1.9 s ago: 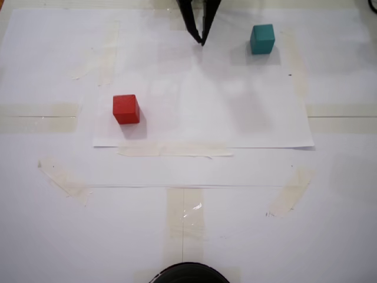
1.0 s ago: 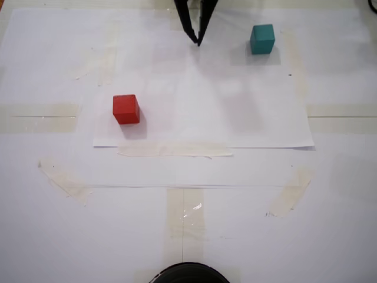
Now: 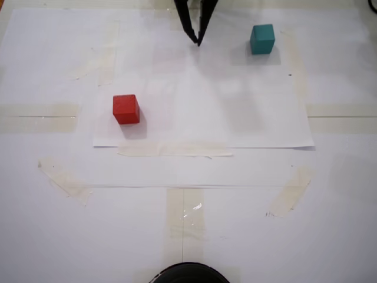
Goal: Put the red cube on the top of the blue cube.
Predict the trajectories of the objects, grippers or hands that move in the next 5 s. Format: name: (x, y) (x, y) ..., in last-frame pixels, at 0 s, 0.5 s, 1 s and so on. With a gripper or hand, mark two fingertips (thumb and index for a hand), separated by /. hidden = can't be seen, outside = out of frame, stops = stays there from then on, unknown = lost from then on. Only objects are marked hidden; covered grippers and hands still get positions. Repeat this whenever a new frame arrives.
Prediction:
black robot gripper: (196, 42)/(199, 45) (194, 30)/(197, 34) (178, 10)/(182, 13) (150, 15)/(155, 18) (130, 34)/(135, 37) (122, 51)/(127, 54) (110, 66)/(116, 69) (100, 78)/(109, 80) (100, 85)/(124, 84) (102, 93)/(139, 89) (101, 95)/(145, 91)

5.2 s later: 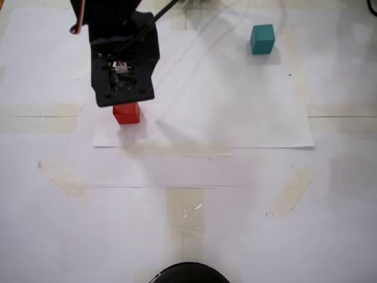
red cube: (126, 109) (126, 109) (126, 109) (126, 109) (126, 109) (126, 109) (127, 109) (129, 106) (131, 87) (134, 41) (170, 14)
black robot gripper: (101, 96)/(148, 91) (94, 104)/(145, 99) (101, 108)/(145, 105) (111, 116)/(153, 110) (111, 116)/(151, 111) (110, 115)/(146, 112) (113, 115)/(145, 112) (118, 113)/(145, 110) (120, 94)/(146, 92) (121, 48)/(148, 48) (155, 21)/(185, 18)

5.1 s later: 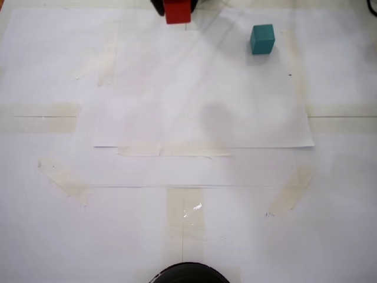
red cube: (177, 8) (225, 2) (250, 1) (260, 1) (269, 2) (275, 10) (272, 18) (271, 22) stops
black robot gripper: (162, 15)/(192, 12) (208, 6)/(238, 1) (234, 5)/(263, 0) (245, 5)/(273, 0) (254, 7)/(282, 2) (258, 21)/(286, 11) (256, 28)/(283, 19) (255, 32)/(283, 22) (249, 34)/(284, 26) (242, 36)/(285, 30) outside

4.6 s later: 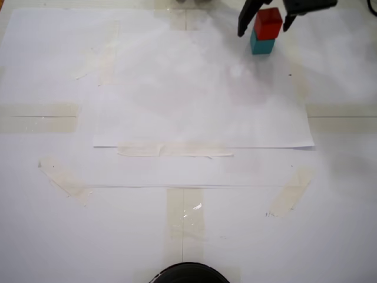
red cube: (269, 24) (269, 24) (269, 24) (269, 24) (269, 24) (270, 32) (273, 44) stops
teal blue cube: (262, 39) (262, 39) (262, 39) (262, 39) (262, 39) (256, 40) (228, 54) (182, 83) (136, 112) (127, 118) (127, 118)
human hand: outside outside outside outside outside (295, 25)/(259, 31) (289, 46)/(258, 57) outside outside outside outside

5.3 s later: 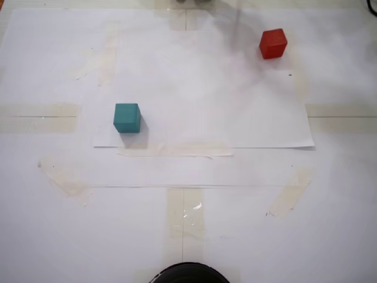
red cube: (273, 44) (273, 44) (273, 44) (273, 44) (273, 44) (273, 44) (273, 44) (271, 45) (267, 37) (252, 29) (237, 23)
black robot gripper: outside outside outside (256, 34)/(289, 25) (261, 42)/(296, 31) (255, 52)/(291, 41) (250, 56)/(286, 44) (251, 57)/(283, 46) (252, 49)/(278, 39) (239, 41)/(264, 32) (222, 37)/(249, 28)

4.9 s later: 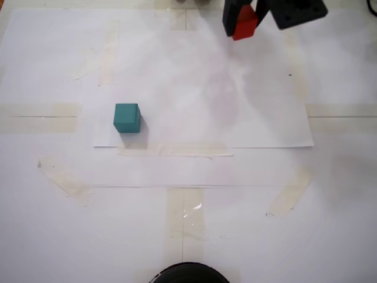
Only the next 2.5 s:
red cube: (244, 23) (208, 24) (178, 43) (150, 66) (122, 88) (121, 96)
black robot gripper: (229, 36)/(256, 27) (191, 39)/(221, 32) (162, 57)/(192, 51) (135, 78)/(165, 74) (108, 100)/(138, 98) (107, 107)/(137, 105)

